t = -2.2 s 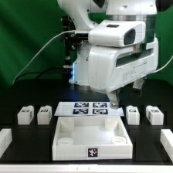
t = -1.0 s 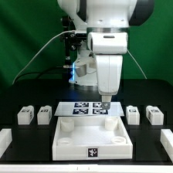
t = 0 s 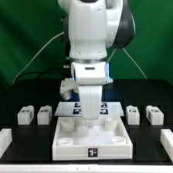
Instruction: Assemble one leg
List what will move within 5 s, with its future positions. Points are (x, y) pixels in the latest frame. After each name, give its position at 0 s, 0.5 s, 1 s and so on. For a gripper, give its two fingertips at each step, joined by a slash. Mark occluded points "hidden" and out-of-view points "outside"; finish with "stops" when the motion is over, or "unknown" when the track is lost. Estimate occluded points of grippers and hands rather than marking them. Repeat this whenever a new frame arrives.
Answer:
white square tabletop: (92, 138) (93, 139) (93, 140) (93, 141) (118, 148) (129, 149) (133, 149) stops
gripper: (89, 128)/(87, 117) (89, 128)/(88, 121) (88, 125)/(88, 124) (88, 125)/(88, 124) (112, 133)/(112, 132) (126, 134)/(125, 133) (126, 137)/(124, 131) (126, 141)/(123, 128) (126, 141)/(123, 128) (129, 126)/(138, 115) (132, 123)/(153, 116)

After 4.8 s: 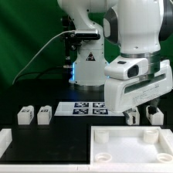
white table leg with tags: (155, 115) (155, 115) (155, 115) (155, 115) (155, 115) (156, 115) (156, 115) (156, 115) (155, 98) (151, 88) (154, 97)
gripper: (133, 123)/(151, 115) (149, 116)/outside (146, 113)/(171, 111) (147, 113)/(171, 111) (147, 115)/(171, 113) (145, 115)/(167, 114) (151, 115)/(161, 115) (151, 115)/(161, 114) (148, 97)/(160, 96) (144, 87)/(157, 85) (150, 98)/(164, 96)

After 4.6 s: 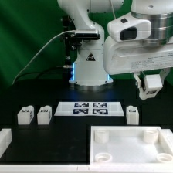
white table leg with tags: (151, 86) (155, 100) (159, 114) (163, 126) (164, 132) (166, 137) (166, 139) (167, 141) stops
gripper: (143, 87)/(156, 86) (155, 99)/(170, 96) (149, 106)/(163, 105) (153, 124)/(168, 122) (156, 131)/(171, 129) (157, 135)/(171, 132) (158, 138)/(171, 136) (153, 140)/outside (148, 140)/outside (148, 139)/outside (155, 118)/outside

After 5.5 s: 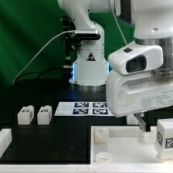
gripper: (149, 131)/outside (150, 135)/outside (158, 135)/outside (160, 135)/outside (155, 130)/(170, 133) (160, 128)/(168, 134) (163, 127)/outside (152, 128)/outside (151, 135)/outside (160, 134)/outside (169, 131)/outside

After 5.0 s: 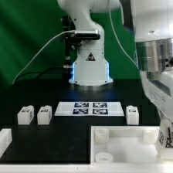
gripper: (169, 131)/outside (171, 130)/outside (154, 132)/outside (148, 135)/outside (158, 134)/outside (167, 133)/(168, 140) (162, 131)/outside (151, 133)/outside (153, 137)/outside (160, 137)/(171, 143) (166, 136)/(165, 143)

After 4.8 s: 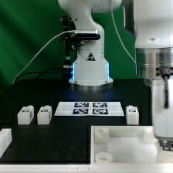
gripper: (164, 136)/(166, 144) (164, 135)/(167, 146) (153, 135)/outside (150, 138)/outside (159, 138)/outside (166, 137)/(167, 143) (168, 135)/(167, 145) (158, 134)/outside (149, 137)/outside (160, 138)/outside (162, 136)/(169, 145)

